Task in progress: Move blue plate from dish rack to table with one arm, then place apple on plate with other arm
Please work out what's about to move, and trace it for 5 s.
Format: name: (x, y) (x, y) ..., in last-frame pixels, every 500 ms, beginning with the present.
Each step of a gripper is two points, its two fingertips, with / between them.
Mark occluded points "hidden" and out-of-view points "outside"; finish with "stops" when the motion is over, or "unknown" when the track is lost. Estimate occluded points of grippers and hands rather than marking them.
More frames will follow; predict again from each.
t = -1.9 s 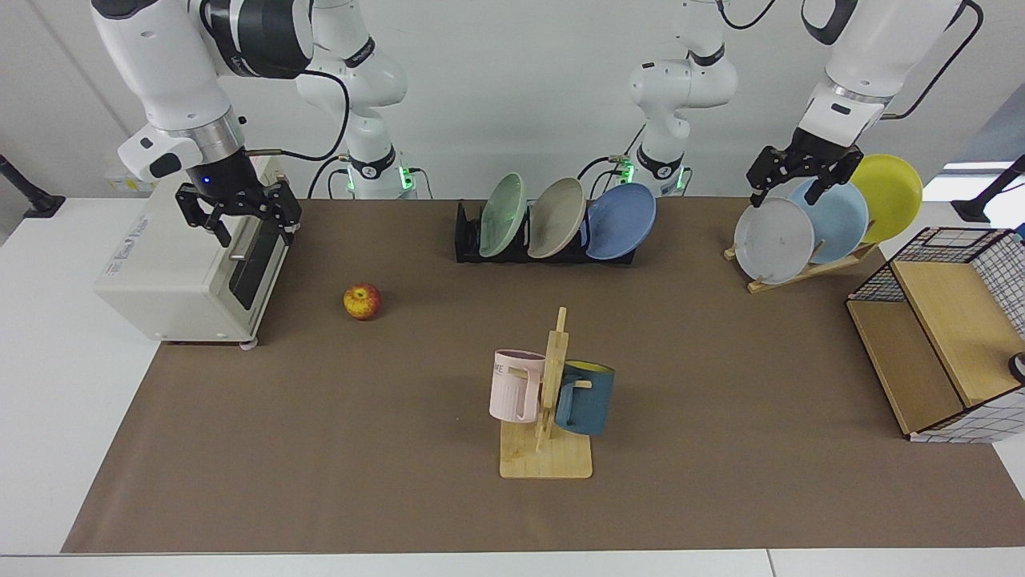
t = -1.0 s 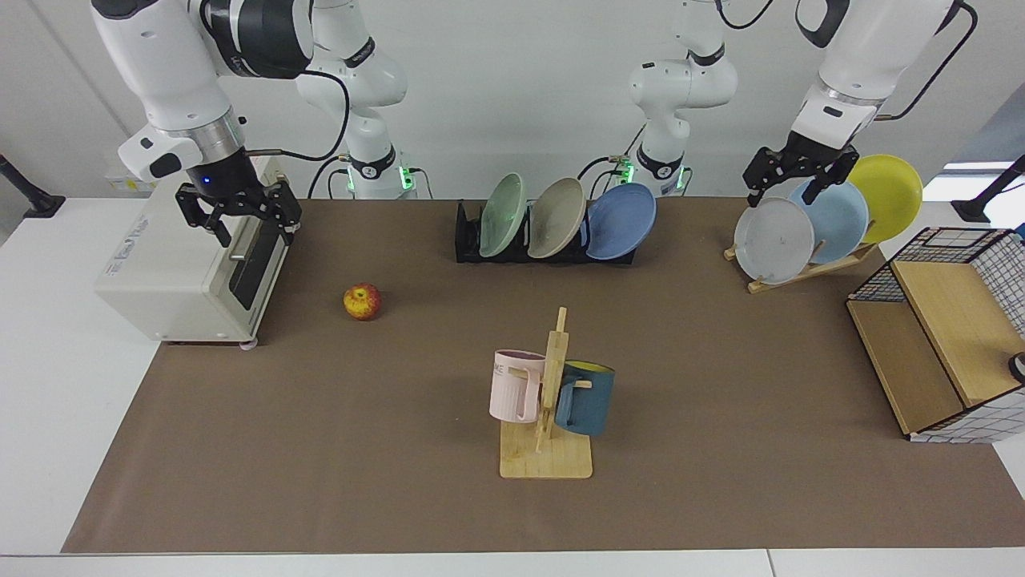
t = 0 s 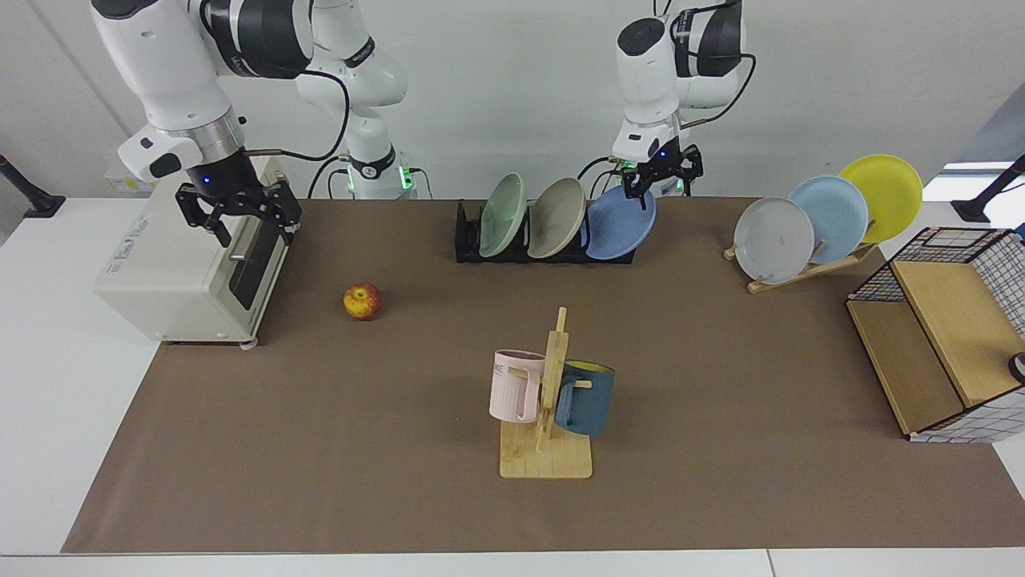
blue plate: (618, 221) (618, 221) (618, 221) (618, 220) (620, 216) (657, 225) (618, 273) (544, 307) (524, 315) stops
left gripper: (224, 245)/(288, 242) (224, 245)/(288, 242) (224, 245)/(288, 242) (228, 246)/(293, 242) (267, 263)/(328, 259) (303, 289)/(358, 286) (321, 300)/(372, 297) (333, 307)/(382, 303) (339, 310)/(386, 307) stops
right gripper: (642, 207)/(689, 196) (640, 216)/(684, 206) (636, 222)/(675, 214) (641, 217)/(661, 213) (643, 202)/(653, 200) (688, 205)/(696, 202) (653, 259)/(660, 256) (578, 296)/(584, 293) (557, 302)/(573, 300) (616, 292)/(652, 285) (716, 258)/(767, 249)

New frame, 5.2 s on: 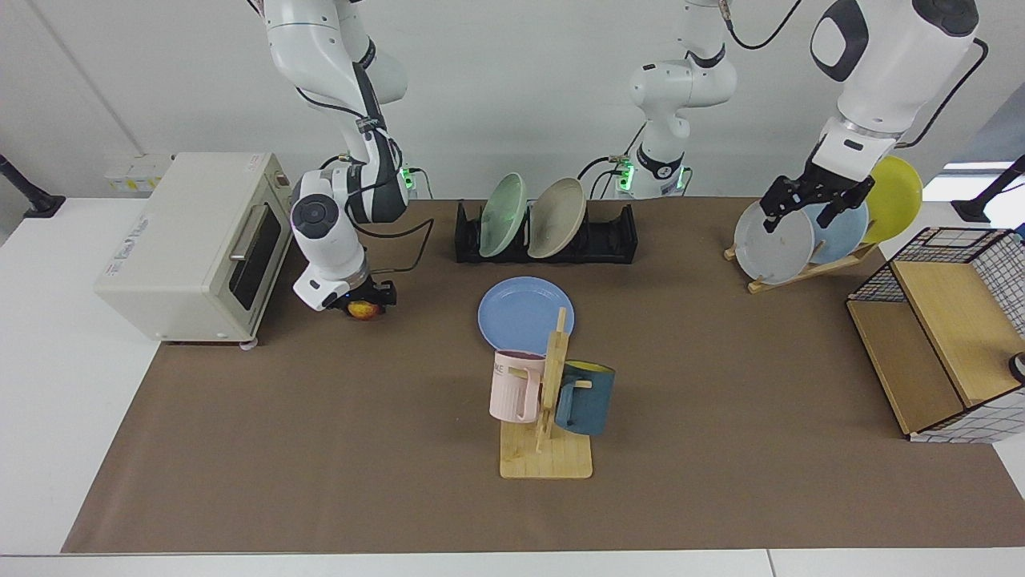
red-yellow apple: (362, 301) (357, 298) (336, 267) (387, 259) (464, 263) (523, 293) (525, 314) stops
left gripper: (346, 313)/(383, 309) (340, 309)/(380, 306) (318, 280)/(361, 277) (369, 271)/(411, 268) (445, 274)/(487, 273) (505, 304)/(543, 302) (507, 323)/(544, 322) (503, 319)/(551, 317) (476, 295)/(530, 292) (370, 276)/(430, 270) (261, 274)/(325, 267)

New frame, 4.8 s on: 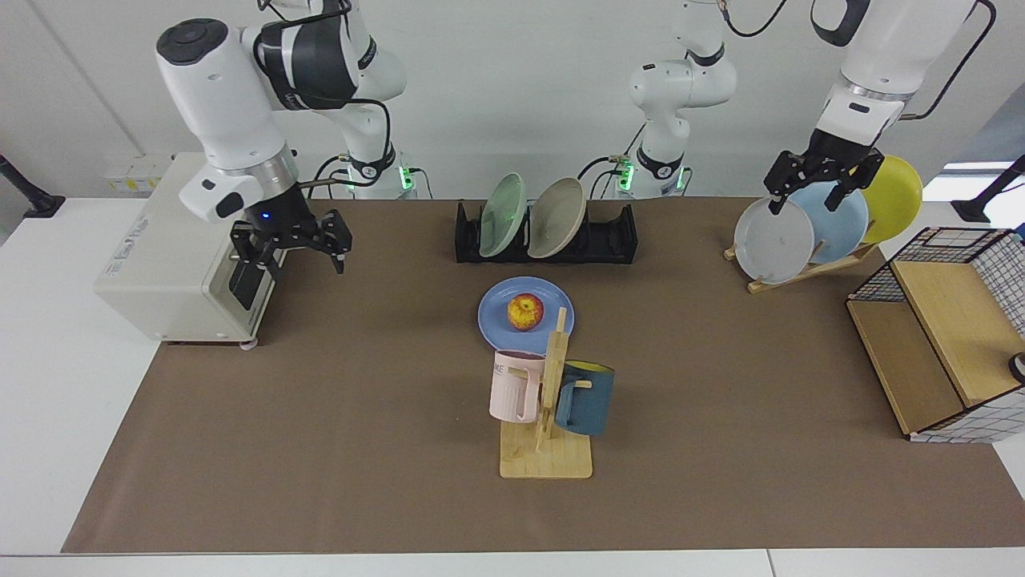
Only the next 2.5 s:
left gripper: (277, 279)/(339, 272) (236, 266)/(304, 260) (229, 261)/(295, 253) (225, 255)/(289, 248) stops

